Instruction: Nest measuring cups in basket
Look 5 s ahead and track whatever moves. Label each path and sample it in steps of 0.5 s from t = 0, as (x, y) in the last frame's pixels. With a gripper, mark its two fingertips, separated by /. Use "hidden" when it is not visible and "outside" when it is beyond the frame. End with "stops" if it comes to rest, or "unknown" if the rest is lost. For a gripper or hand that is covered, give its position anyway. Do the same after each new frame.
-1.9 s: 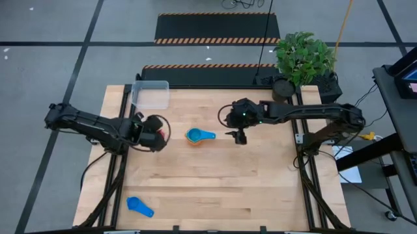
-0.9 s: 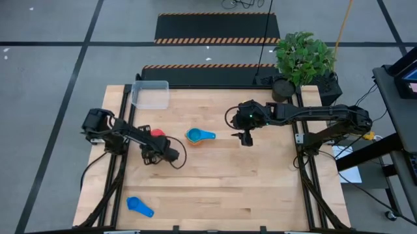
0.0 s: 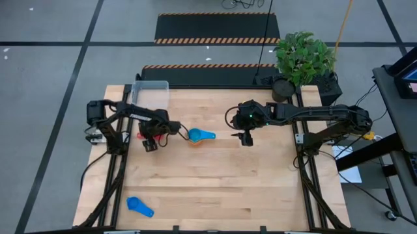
red measuring cup: (154, 135) (154, 135) (153, 135) (148, 137) (150, 138) (162, 134) (167, 131) (167, 131) (168, 130) stops
robot's left gripper: (139, 133)/(141, 142) (138, 131)/(141, 141) (137, 132)/(139, 141) (135, 135)/(137, 145) (140, 140)/(141, 145) (153, 136)/(154, 140) (157, 129)/(160, 137) (151, 129)/(154, 140) (152, 130)/(155, 140) (153, 128)/(157, 138) (155, 126)/(159, 136)

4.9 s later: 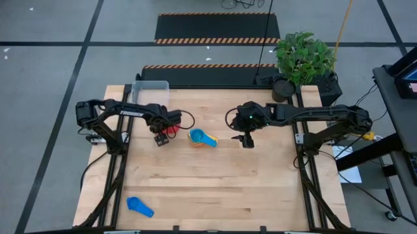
red measuring cup: (169, 127) (170, 126) (170, 123) (175, 114) (186, 105) (197, 109) (205, 112) (207, 110) (208, 109) stops
robot's left gripper: (155, 126)/(158, 136) (157, 129)/(160, 136) (159, 131)/(161, 134) (169, 126)/(169, 126) (184, 116)/(184, 117) (201, 122)/(201, 122) (212, 129)/(212, 129) stops
robot's right gripper: (231, 138)/(230, 126) (231, 138)/(230, 126) (231, 137)/(229, 126) (230, 137)/(228, 125) (223, 133)/(223, 121) (216, 134)/(215, 121) (218, 133)/(222, 122) (226, 132)/(230, 123) (226, 135)/(228, 128) (219, 144)/(218, 144) (219, 141)/(218, 141)

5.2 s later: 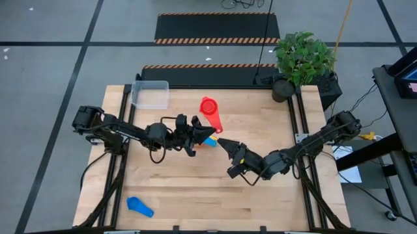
red measuring cup: (210, 112) (210, 108) (212, 110) (211, 111) (212, 112) (214, 114) (217, 118) (220, 122) (209, 130) (204, 133) (202, 133)
robot's left gripper: (216, 129)/(216, 129) (216, 127)/(216, 127) (217, 128)/(217, 128) (217, 129)/(217, 129) (217, 130)/(217, 131) (218, 130)/(217, 134) (211, 135)/(209, 144) (197, 137)/(196, 145) (193, 129)/(193, 137) stops
robot's right gripper: (219, 138)/(218, 139) (218, 126)/(216, 126) (218, 128)/(217, 128) (219, 130)/(218, 130) (219, 128)/(219, 129) (219, 128)/(219, 128) (228, 124)/(228, 124) (234, 126)/(234, 126) (223, 131)/(223, 131) (210, 134)/(210, 134) (208, 133)/(208, 133)

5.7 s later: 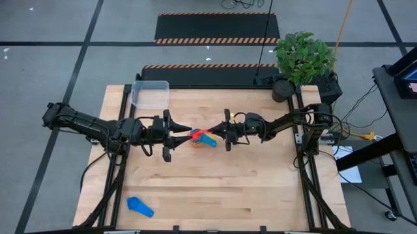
robot's right gripper: (208, 131)/(208, 131) (205, 132)/(205, 132) (205, 132)/(205, 132) (206, 133)/(206, 131) (206, 134)/(206, 131) (207, 137)/(206, 131) (209, 136)/(208, 128) (211, 134)/(210, 124) (212, 135)/(213, 121) (210, 145)/(209, 131) (205, 140)/(206, 126)

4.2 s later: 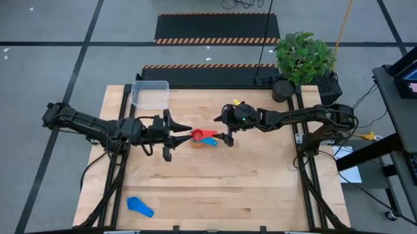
robot's right gripper: (211, 135)/(213, 121) (205, 145)/(204, 129) (204, 140)/(205, 125) (205, 141)/(206, 127) (206, 144)/(207, 130) (208, 146)/(207, 133) (209, 149)/(208, 135) (207, 146)/(208, 131) (208, 148)/(209, 132) (207, 145)/(209, 131) (209, 144)/(210, 134)

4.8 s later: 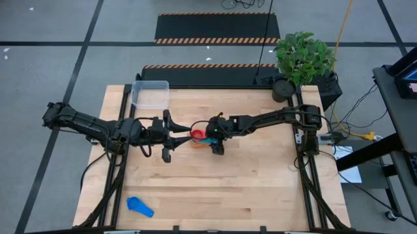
robot's left gripper: (192, 129)/(192, 137) (192, 129)/(192, 137) (192, 129)/(192, 137) (192, 129)/(192, 137) (192, 129)/(192, 137) (192, 131)/(192, 139) (201, 165)/(201, 170) (209, 182)/(209, 186) (202, 195)/(202, 199) (185, 209)/(185, 215) (157, 199)/(152, 214)
robot's right gripper: (209, 145)/(210, 133) (209, 143)/(210, 135) (209, 142)/(209, 135) (209, 141)/(209, 136) (209, 142)/(210, 135) (210, 143)/(211, 132) (217, 143)/(219, 131) (230, 155)/(230, 143) (238, 164)/(237, 152) (242, 174)/(241, 161) (243, 173)/(239, 159)

